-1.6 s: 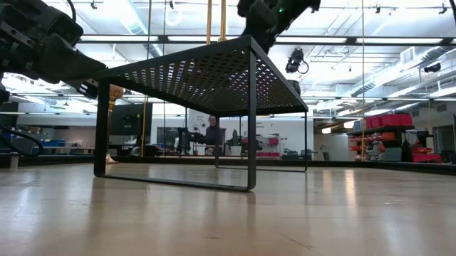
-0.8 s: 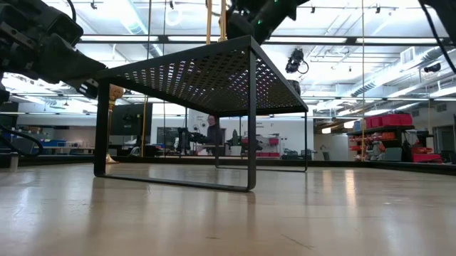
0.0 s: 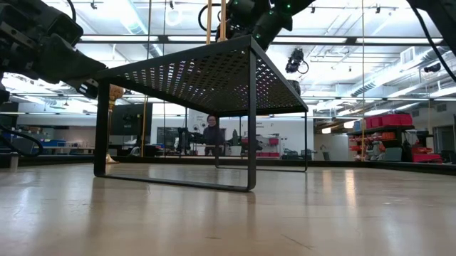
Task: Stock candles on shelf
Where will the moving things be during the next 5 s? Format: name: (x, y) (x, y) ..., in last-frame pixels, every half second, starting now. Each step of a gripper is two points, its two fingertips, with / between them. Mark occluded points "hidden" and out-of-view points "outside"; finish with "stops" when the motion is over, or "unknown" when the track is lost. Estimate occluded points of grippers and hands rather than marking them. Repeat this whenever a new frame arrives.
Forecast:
robot's right gripper: (220, 85)/(221, 92) (215, 84)/(216, 91) (221, 97)/(221, 104) (221, 92)/(222, 97) (224, 91)/(225, 96) (231, 66)/(231, 73) (240, 77)/(239, 84) (243, 89)/(242, 95) (242, 90)/(242, 96) (247, 75)/(246, 85) (251, 42)/(250, 55)

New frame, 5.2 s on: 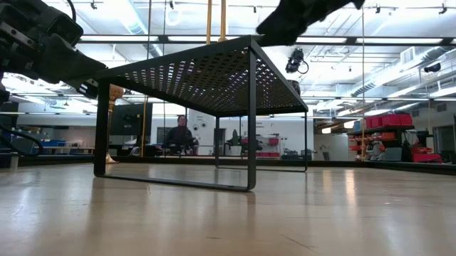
robot's right gripper: (256, 34)/(256, 45) (293, 40)/(290, 46) (317, 43)/(315, 45) (340, 54)/(340, 55) (361, 46)/(361, 46) (372, 46)/(372, 46) (376, 52)/(376, 52) (369, 57)/(369, 58) stops

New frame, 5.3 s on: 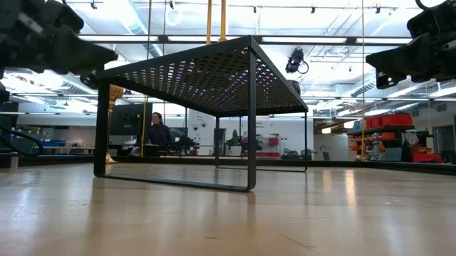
robot's left gripper: (116, 56)/(115, 55) (126, 44)/(126, 43) (120, 0)/outside outside outside outside (127, 4)/outside (137, 21)/(141, 10) (148, 19)/(152, 10) (122, 44)/(129, 41) (114, 56)/(125, 54)

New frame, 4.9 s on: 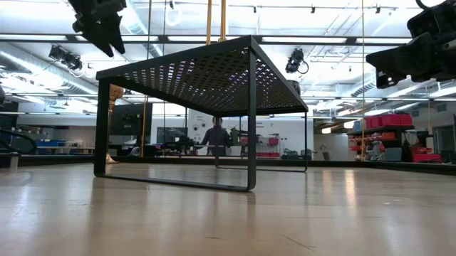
robot's left gripper: (113, 56)/(123, 54) (114, 60)/(125, 59) (114, 61)/(126, 59) (115, 60)/(127, 56) (118, 63)/(132, 58) (126, 56)/(140, 54) (125, 58)/(140, 56) (127, 65)/(142, 62) (122, 51)/(136, 50) (113, 55)/(129, 57) (107, 61)/(125, 63)

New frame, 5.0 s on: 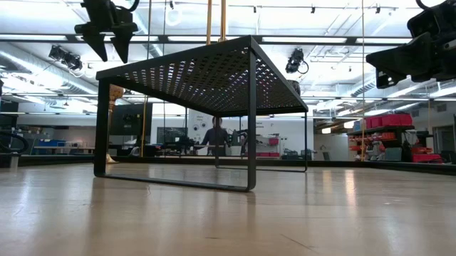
robot's left gripper: (106, 61)/(125, 63) (107, 60)/(125, 60) (109, 60)/(127, 59) (112, 61)/(131, 59) (110, 70)/(131, 69) (106, 73)/(127, 74) (107, 64)/(127, 64) (103, 62)/(123, 65) (105, 63)/(125, 67) (100, 70)/(118, 79) (100, 75)/(119, 84)

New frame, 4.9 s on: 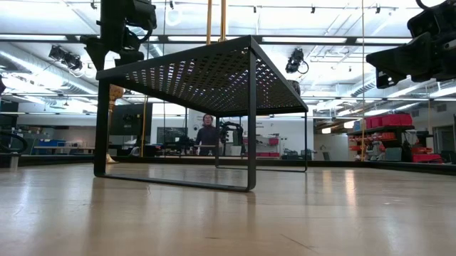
robot's left gripper: (101, 74)/(119, 83) (99, 76)/(118, 86) (99, 79)/(118, 89) (102, 82)/(120, 93) (103, 86)/(120, 97) stops

